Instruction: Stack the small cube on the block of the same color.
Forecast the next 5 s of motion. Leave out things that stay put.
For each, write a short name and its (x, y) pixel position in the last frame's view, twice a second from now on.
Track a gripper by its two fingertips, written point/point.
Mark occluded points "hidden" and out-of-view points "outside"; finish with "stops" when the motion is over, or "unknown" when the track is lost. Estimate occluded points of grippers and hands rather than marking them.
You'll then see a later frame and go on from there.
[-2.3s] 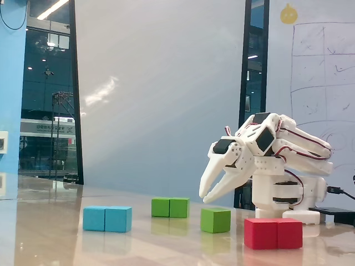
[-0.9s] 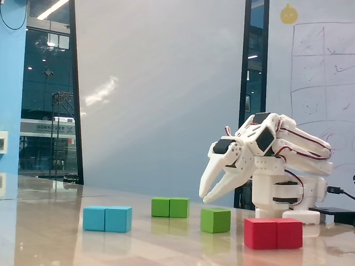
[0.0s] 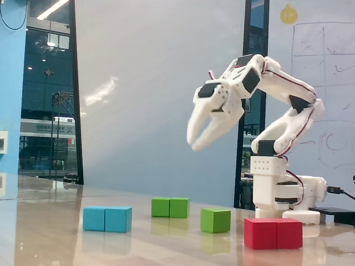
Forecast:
small green cube: (215, 221) (215, 221) (215, 221) (215, 221) (215, 221) (215, 221) (215, 221) (215, 221) (218, 220) (203, 207) (174, 186)
gripper: (192, 146)/(191, 145) (225, 182)/(223, 182) (226, 189)/(222, 189) (229, 195)/(204, 195) (229, 205)/(203, 208) (226, 216)/(200, 221) (226, 219)/(200, 224) (226, 219)/(200, 224) (226, 220)/(209, 223) (226, 220)/(213, 222) (182, 188)/(166, 185)

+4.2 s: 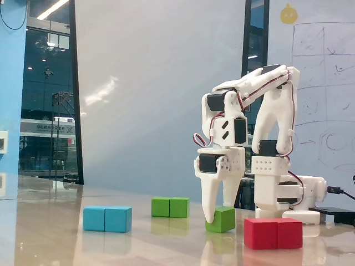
small green cube: (220, 219) (192, 199) (163, 178) (153, 168) (162, 171) (173, 181) (171, 186) (171, 187) (173, 189) (171, 190) (168, 190)
gripper: (226, 220)/(213, 222) (220, 216)/(207, 217) (164, 177)/(148, 172) (159, 172)/(144, 167) (166, 174)/(152, 170) (182, 185)/(167, 183) (176, 187)/(161, 185) (179, 192)/(164, 191) (180, 193)/(152, 191) (178, 188)/(144, 184) (172, 170)/(139, 159)

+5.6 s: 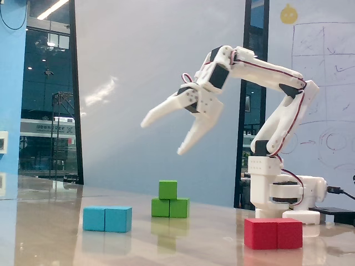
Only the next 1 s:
gripper: (177, 152)/(143, 132) (208, 186)/(189, 175) (212, 195)/(212, 195)

